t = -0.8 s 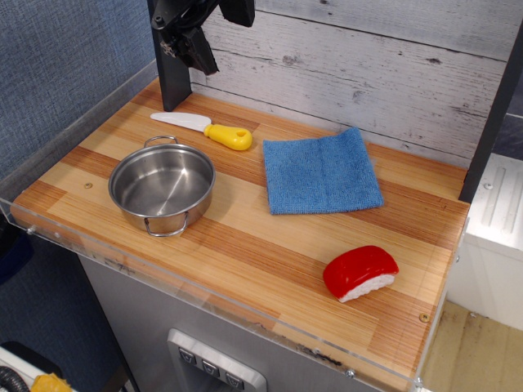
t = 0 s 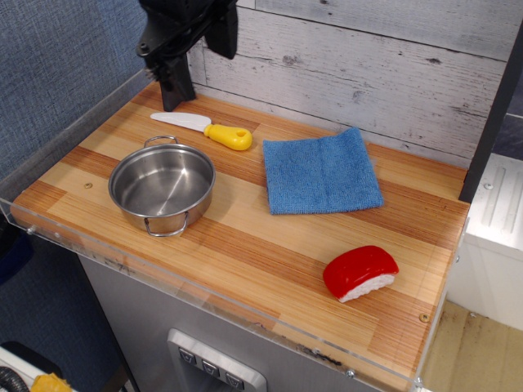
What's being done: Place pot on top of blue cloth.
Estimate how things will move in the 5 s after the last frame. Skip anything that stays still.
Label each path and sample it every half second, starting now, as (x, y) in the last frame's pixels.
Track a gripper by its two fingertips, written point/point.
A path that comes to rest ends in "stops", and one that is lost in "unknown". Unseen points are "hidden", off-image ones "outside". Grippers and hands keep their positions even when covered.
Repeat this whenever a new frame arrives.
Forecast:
steel pot: (163, 188) (162, 189) (161, 190) (159, 192) (152, 200) (144, 207) (158, 173) (176, 128) (241, 105) (288, 118) (310, 149)
black robot gripper: (187, 100)/(226, 57) (183, 133)/(223, 96) (178, 167)/(220, 135) (176, 194)/(215, 168) (180, 193)/(206, 175) (184, 191)/(196, 182) (198, 153)/(208, 146) (215, 106)/(224, 99) (279, 83)/(288, 76) (327, 98)/(336, 90) (348, 132)/(358, 124)

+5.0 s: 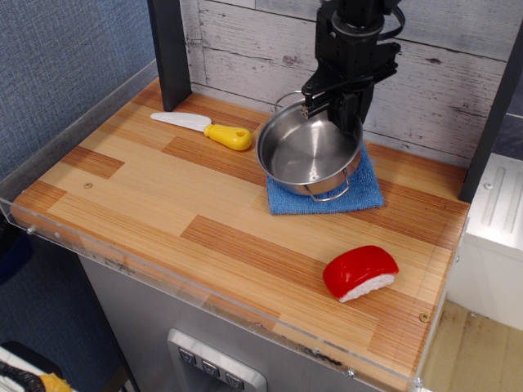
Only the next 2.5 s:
steel pot: (310, 149) (301, 170) (289, 177) stops
blue cloth: (322, 175) (316, 180) (304, 186) stops
black robot gripper: (348, 132)/(358, 124) (337, 157)/(349, 148) (317, 171)/(337, 158) (303, 181)/(341, 160) (298, 167)/(342, 144) (287, 120)/(333, 90)

